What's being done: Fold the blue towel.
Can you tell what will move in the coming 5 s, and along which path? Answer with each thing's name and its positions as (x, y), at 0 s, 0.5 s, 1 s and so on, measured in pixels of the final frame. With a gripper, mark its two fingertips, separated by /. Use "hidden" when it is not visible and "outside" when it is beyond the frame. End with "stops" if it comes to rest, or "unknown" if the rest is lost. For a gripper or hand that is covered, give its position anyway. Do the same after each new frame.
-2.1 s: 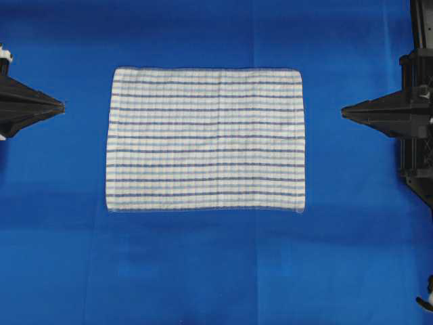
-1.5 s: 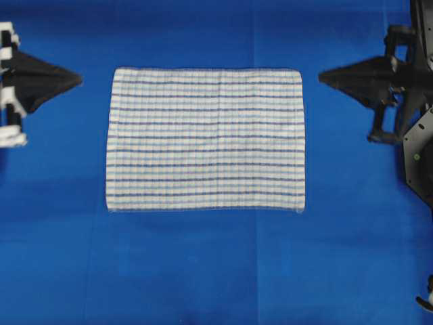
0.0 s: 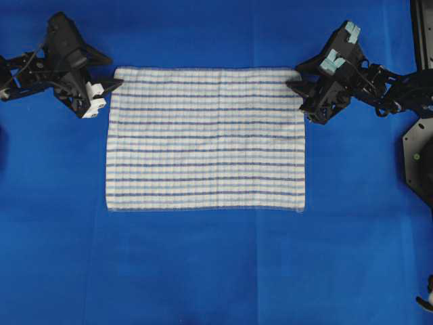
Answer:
blue striped towel: (206, 139) (206, 138) (206, 138) (206, 139) (206, 151) (206, 163) (206, 173) stops
robot's left gripper: (111, 61)/(123, 82) (125, 72)/(127, 76) (125, 73)/(127, 77) (122, 77)/(124, 81) (123, 104)/(124, 109) (114, 151)/(114, 157) (118, 180)/(117, 185) (120, 174)/(118, 190) (115, 142)/(113, 178) (121, 116)/(123, 153) (123, 117)/(126, 149)
robot's right gripper: (289, 87)/(302, 70) (294, 81)/(297, 77) (295, 80)/(297, 77) (297, 79)/(299, 76) (295, 102)/(297, 99) (297, 148)/(298, 145) (299, 176)/(300, 172) (299, 191)/(302, 169) (296, 191)/(302, 155) (292, 151)/(303, 117) (290, 151)/(303, 118)

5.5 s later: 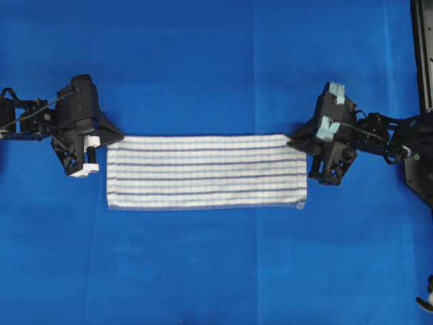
blue striped towel: (206, 172) (205, 168) (204, 163) (206, 158) (214, 141) (223, 123) (230, 113) (234, 116) (223, 121) (215, 124) (201, 126)
robot's left gripper: (122, 135)/(122, 139) (122, 135)/(122, 138) (118, 129)/(118, 133) (120, 146)/(121, 150) (152, 167)/(152, 171) (204, 182)/(204, 186) (248, 194)/(248, 199) (244, 196)/(244, 200) (214, 199)/(214, 203) (204, 195)/(203, 208) (172, 171)/(172, 210)
robot's right gripper: (293, 145)/(296, 138) (293, 143)/(293, 141) (294, 138)/(294, 135) (289, 127)/(290, 124) (269, 69)/(270, 66) (245, 33)/(246, 31) (247, 20)/(248, 18) (239, 23)/(240, 20) (203, 27)/(204, 25) (198, 36)/(204, 25) (200, 49)/(217, 16)

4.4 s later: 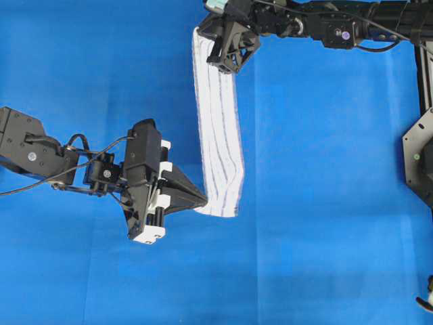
blue striped towel: (218, 124) (201, 126) (201, 126) (201, 126) (201, 126) (201, 126) (200, 125) (200, 125) (201, 121) (201, 131) (201, 146)
robot's left gripper: (204, 199)/(204, 204) (179, 178)/(179, 217) (148, 98)/(155, 135) (145, 80)/(154, 117) (156, 23)/(172, 56) (159, 16)/(178, 44) (166, 28)/(174, 39) (175, 34)/(177, 37) (177, 24)/(179, 27) (180, 43)/(182, 47) (172, 98)/(173, 103)
robot's right gripper: (200, 33)/(202, 28) (195, 48)/(213, 16) (229, 50)/(248, 16) (242, 51)/(262, 19) (234, 40)/(257, 11) (223, 44)/(248, 20) (226, 45)/(242, 32) (230, 43)/(233, 41) (232, 38)/(235, 35) (231, 49)/(234, 46) (232, 104)/(234, 100)

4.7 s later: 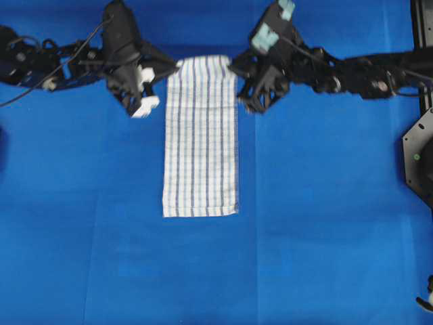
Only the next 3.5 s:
blue striped towel: (201, 137) (201, 153) (201, 165) (201, 167) stops
robot's left gripper: (177, 64)/(178, 68) (174, 133)/(174, 138) (173, 173)/(173, 178) (174, 187)/(174, 191) (173, 193)/(172, 198) (173, 185)/(173, 200) (151, 166)/(147, 203) (94, 139)/(86, 180)
robot's right gripper: (231, 68)/(233, 65) (233, 129)/(235, 125) (232, 159)/(234, 155) (233, 175)/(235, 171) (231, 183)/(233, 179) (228, 191)/(236, 172) (240, 186)/(251, 149) (297, 165)/(302, 123)

